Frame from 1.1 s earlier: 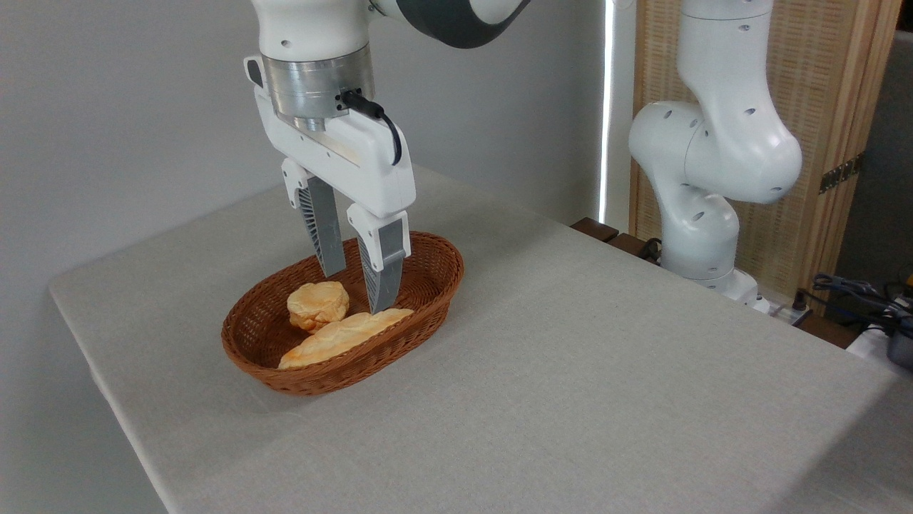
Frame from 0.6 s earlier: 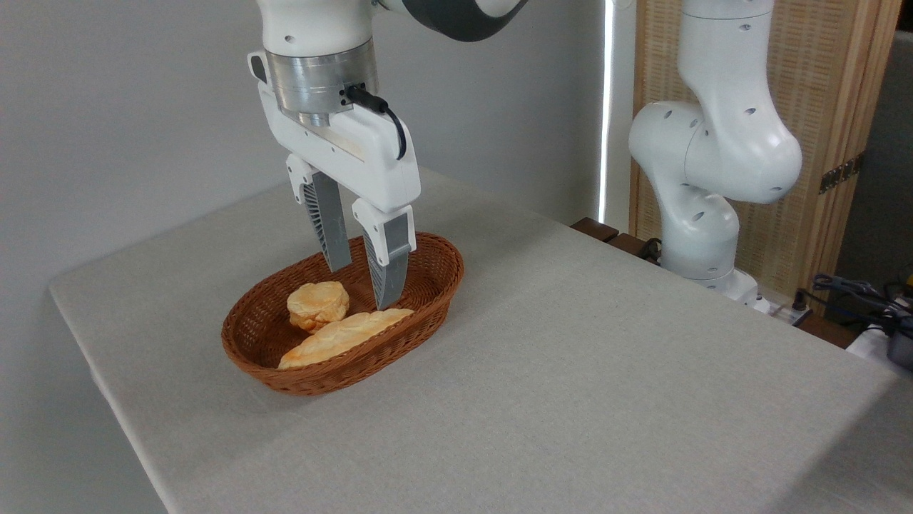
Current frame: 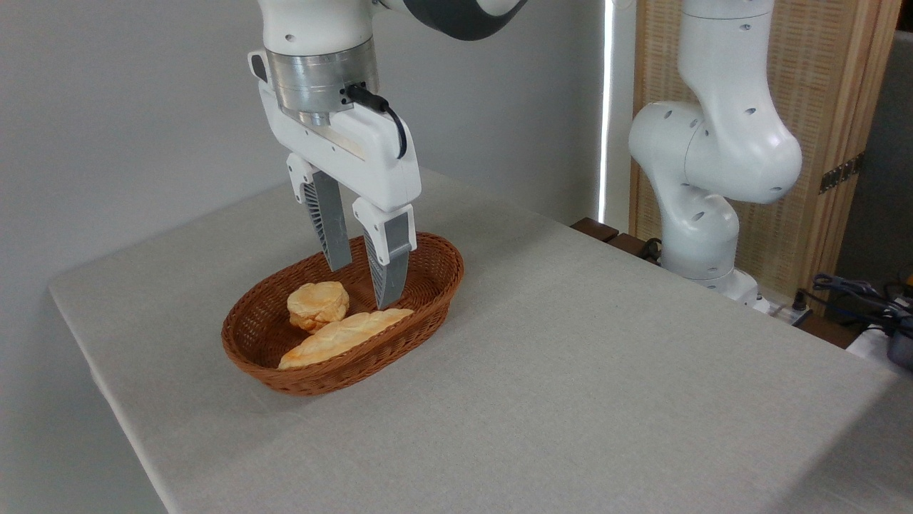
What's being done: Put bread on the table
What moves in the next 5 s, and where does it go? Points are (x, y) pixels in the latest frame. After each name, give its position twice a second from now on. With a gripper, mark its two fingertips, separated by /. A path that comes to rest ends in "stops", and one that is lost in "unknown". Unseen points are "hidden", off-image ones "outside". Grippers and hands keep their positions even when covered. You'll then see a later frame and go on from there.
robot gripper: (341, 268)/(388, 307) (347, 267)/(396, 305) (353, 266)/(404, 303) (359, 264)/(412, 301) (351, 261)/(393, 301) (332, 270)/(355, 299) (321, 282)/(334, 304) (316, 291)/(328, 315) (312, 299)/(322, 323) stops

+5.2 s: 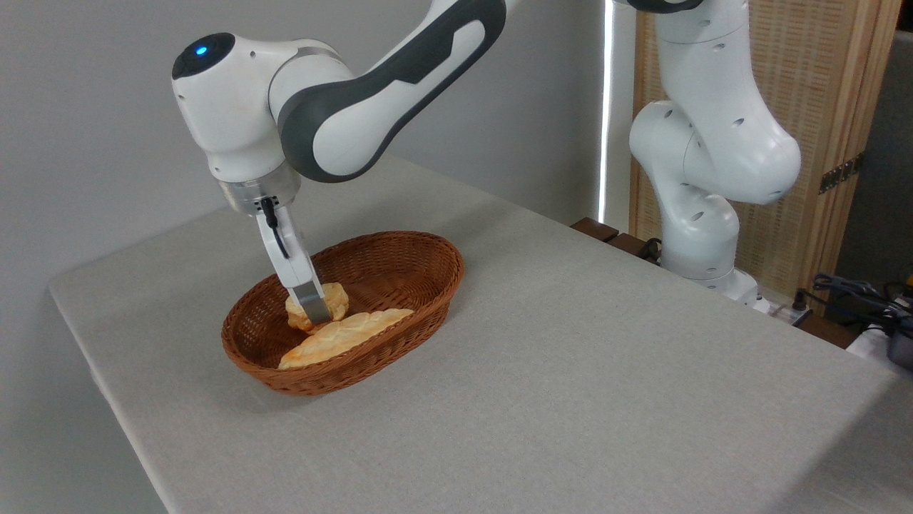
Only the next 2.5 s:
round bread roll: (317, 307) (324, 309) (339, 324) (379, 380) (386, 403) (391, 417)
robot gripper: (312, 303)/(321, 323) (317, 302)/(333, 321) (330, 314)/(353, 334) (365, 367)/(398, 393) (357, 358)/(397, 393) (325, 318)/(366, 360)

